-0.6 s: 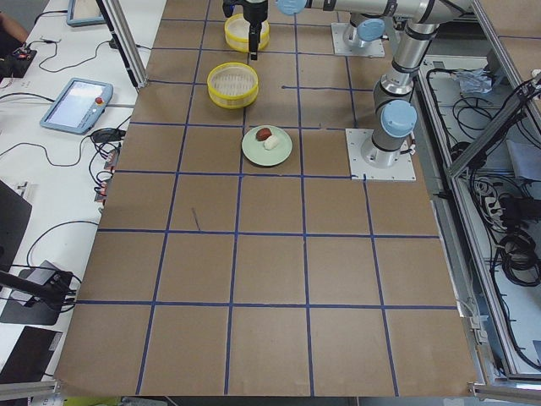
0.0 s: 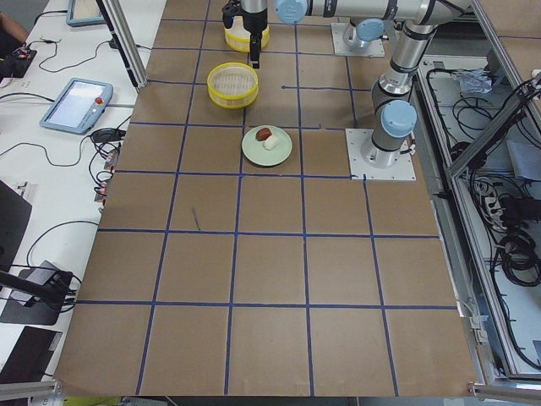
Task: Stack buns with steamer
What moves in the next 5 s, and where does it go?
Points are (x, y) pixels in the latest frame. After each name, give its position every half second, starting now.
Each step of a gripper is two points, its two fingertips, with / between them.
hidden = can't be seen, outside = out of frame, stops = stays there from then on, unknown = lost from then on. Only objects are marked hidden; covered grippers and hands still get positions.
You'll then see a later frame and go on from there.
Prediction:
white bun: (271, 142) (271, 142) (271, 142) (271, 142) (262, 131) (252, 119) (241, 102) (231, 83) (225, 84) (221, 85) (221, 85)
yellow steamer tier: (247, 33) (247, 33) (247, 33) (247, 33) (246, 32) (246, 32) (244, 29) (240, 24) (232, 28) (225, 35) (225, 51)
left gripper: outside outside outside (246, 21)/(247, 18) (246, 20)/(246, 17) (245, 19)/(246, 16) (244, 16)/(244, 13) (241, 11)/(241, 8) (236, 14)/(236, 11) (232, 21)/(234, 17) (234, 37)/(235, 33)
right gripper: (255, 69)/(254, 63) (258, 96)/(261, 87) (261, 123)/(268, 112) (263, 150)/(275, 137) (256, 139)/(266, 128) (248, 124)/(255, 116) (239, 104)/(244, 98) (233, 85)/(236, 80) (236, 96)/(238, 89) (243, 112)/(246, 105) (257, 133)/(261, 127)

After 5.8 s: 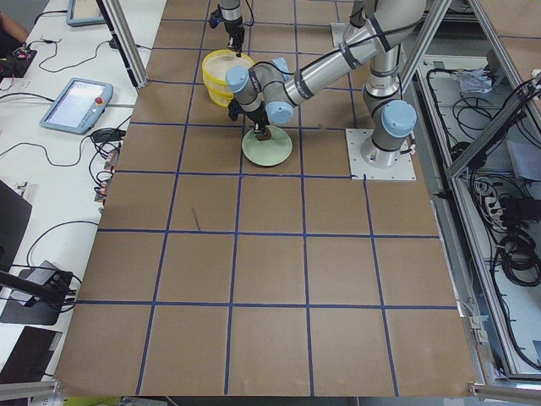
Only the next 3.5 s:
brown bun: (264, 134) (263, 134) (263, 134) hidden hidden hidden hidden (244, 62)
left gripper: (238, 57)/(239, 53) (240, 55)/(241, 52) (240, 50)/(242, 47) (237, 38)/(242, 34) (235, 26)/(241, 22) (232, 17)/(240, 12) outside outside
right gripper: (261, 140)/(268, 133) (261, 138)/(266, 132) (258, 130)/(263, 124) (248, 108)/(253, 103) (239, 87)/(244, 81) (234, 69)/(239, 64) (244, 67)/(247, 60) (254, 65)/(256, 57)

